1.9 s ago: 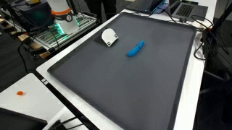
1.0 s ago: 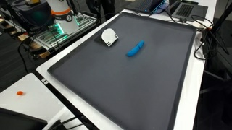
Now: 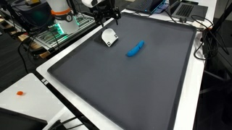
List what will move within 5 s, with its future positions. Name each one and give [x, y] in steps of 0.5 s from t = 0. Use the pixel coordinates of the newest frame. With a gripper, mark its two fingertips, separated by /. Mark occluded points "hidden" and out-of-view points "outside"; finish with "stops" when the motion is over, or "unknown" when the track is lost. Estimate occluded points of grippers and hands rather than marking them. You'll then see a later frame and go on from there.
white dough scraper: [109, 37] [109, 37] [109, 37] [110, 37] [112, 37] [114, 34] [120, 26] [132, 19] [141, 21] [146, 28] [145, 33]
gripper: [104, 26]/[117, 24] [102, 28]/[115, 29] [104, 33]/[117, 33] [108, 36]/[116, 36] [112, 37]/[114, 37] [115, 35]/[116, 35] [119, 25]/[120, 25] [130, 18]/[131, 18] [141, 21]/[141, 21] [144, 30]/[145, 30] [143, 35]/[143, 35]

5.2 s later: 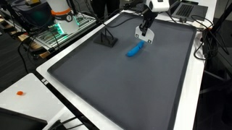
white dough scraper: [144, 35] [144, 37] [143, 37] [142, 37] [141, 36] [143, 34] [142, 36] [141, 39] [139, 40] stops
gripper: [144, 36]/[144, 35] [144, 39]/[144, 38] [142, 40]/[142, 39] [141, 40]/[142, 39] [141, 36]/[141, 36] [142, 35]/[142, 35] [142, 36]/[143, 35] [140, 39]/[140, 39] stops

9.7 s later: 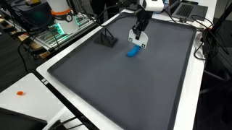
white dough scraper: [138, 39] [137, 43] [136, 45] [135, 47] [135, 48] [133, 48] [130, 48] [130, 46] [130, 45] [129, 39] [124, 33]
gripper: [137, 39]/[137, 39] [136, 43]/[136, 42] [135, 46]/[135, 46] [134, 48]/[134, 47] [134, 48]/[134, 48] [132, 48]/[132, 48] [128, 48]/[129, 48] [129, 46]/[129, 46] [128, 45]/[129, 45] [129, 38]/[129, 38] [122, 31]/[123, 31]

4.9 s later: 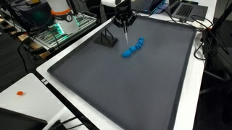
white dough scraper: [126, 34] [119, 33] [113, 33] [110, 34] [111, 36] [112, 37] [111, 37] [111, 37] stops
gripper: [125, 32]/[126, 32] [116, 29]/[116, 29] [112, 31]/[112, 31] [112, 33]/[113, 33] [113, 35]/[113, 35] [113, 37]/[114, 37] [112, 37]/[115, 37] [108, 35]/[119, 34] [105, 29]/[119, 28] [108, 22]/[122, 17] [113, 17]/[125, 11]

